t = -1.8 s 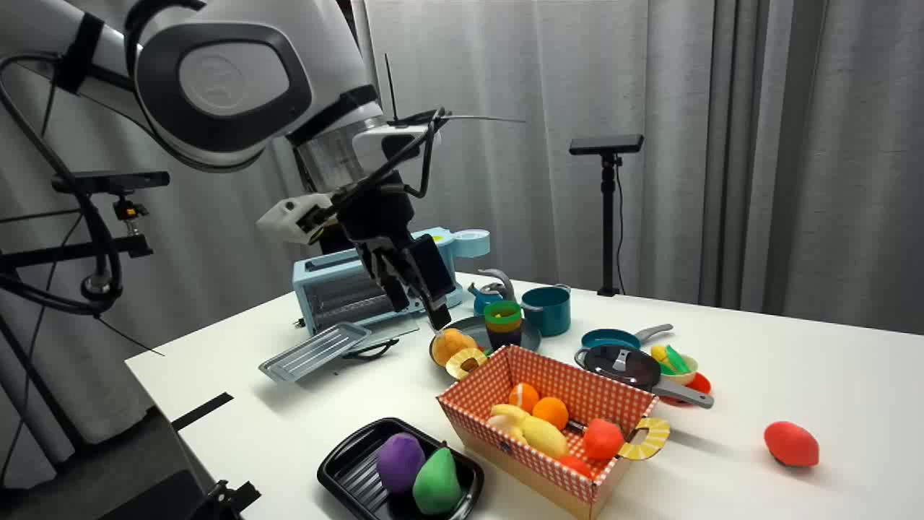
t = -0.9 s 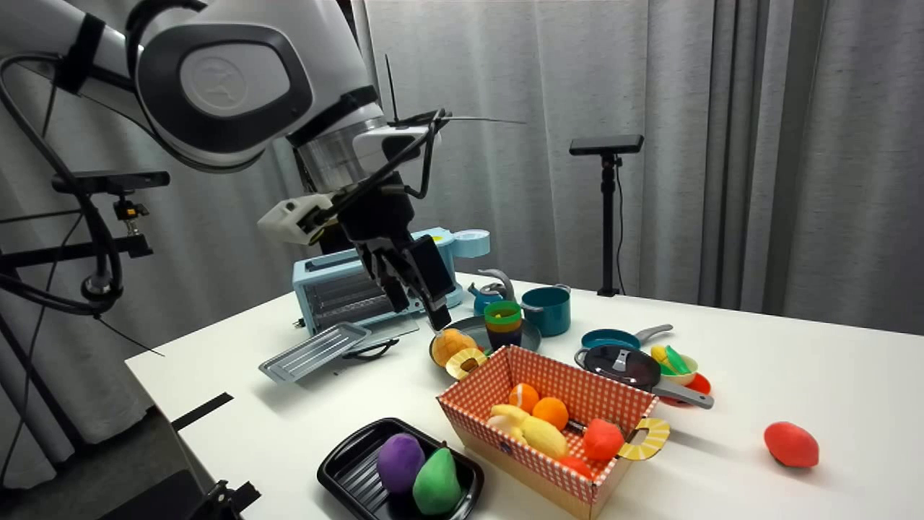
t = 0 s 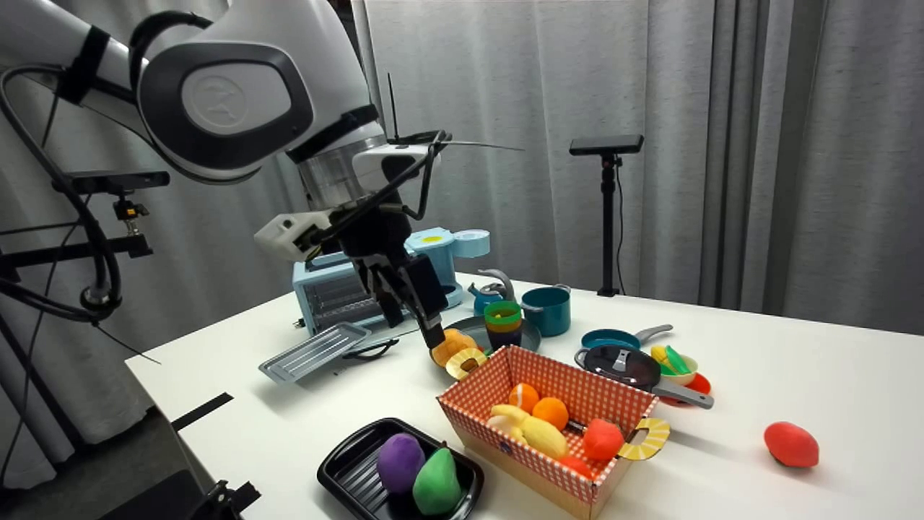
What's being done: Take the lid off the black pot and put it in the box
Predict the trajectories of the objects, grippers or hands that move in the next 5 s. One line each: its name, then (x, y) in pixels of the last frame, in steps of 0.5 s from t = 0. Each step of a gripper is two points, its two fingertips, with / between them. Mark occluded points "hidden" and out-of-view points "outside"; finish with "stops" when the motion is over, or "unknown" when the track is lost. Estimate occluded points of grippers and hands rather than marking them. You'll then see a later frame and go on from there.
gripper: (436, 341)/(399, 324) (441, 354)/(404, 333) (476, 333)/(439, 313) (458, 335)/(425, 318) (383, 322)/(369, 308) (376, 315)/(369, 299) (378, 311)/(365, 299) (381, 310)/(367, 298) (381, 310)/(367, 299) (400, 319)/(381, 310) (463, 325)/(449, 309)

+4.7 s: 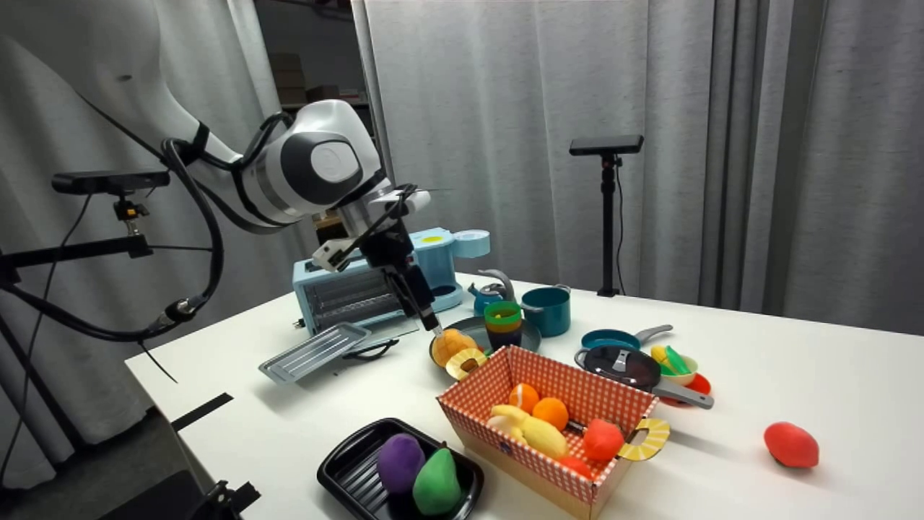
gripper: (430, 324)/(411, 313) (473, 325)/(463, 305) (472, 326)/(463, 305) (474, 325)/(462, 306) (550, 295)/(527, 278) (608, 314)/(573, 303) (624, 342)/(585, 332) (611, 360)/(568, 347) (636, 345)/(584, 334) (650, 366)/(597, 350) (629, 364)/(581, 345)

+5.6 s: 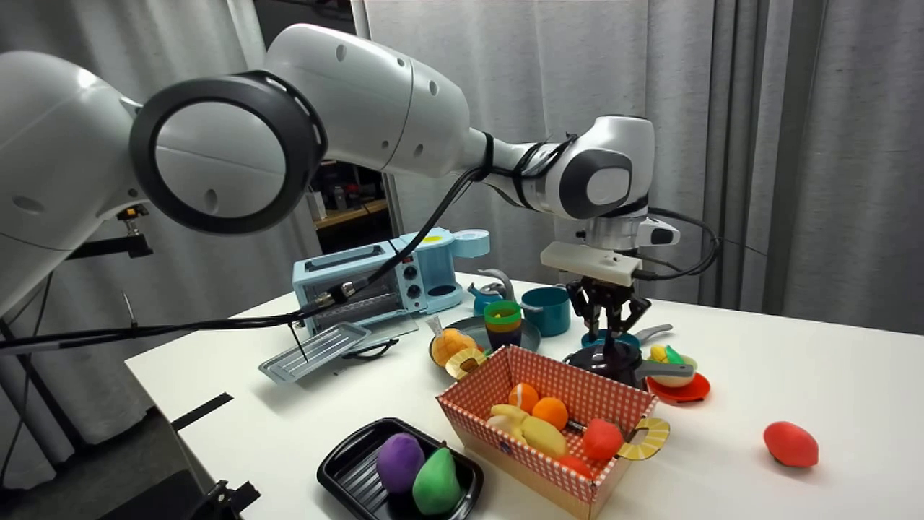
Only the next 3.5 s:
glass pot lid: (605, 357) (609, 341) (614, 323) (579, 293) (548, 303) (536, 338) (528, 377) (523, 403)
gripper: (610, 349)/(594, 343) (603, 338)/(602, 338) (612, 324)/(610, 324) (582, 288)/(581, 288) (543, 297)/(542, 296) (535, 321)/(533, 320) (539, 341)/(528, 334) (572, 352)/(532, 334)

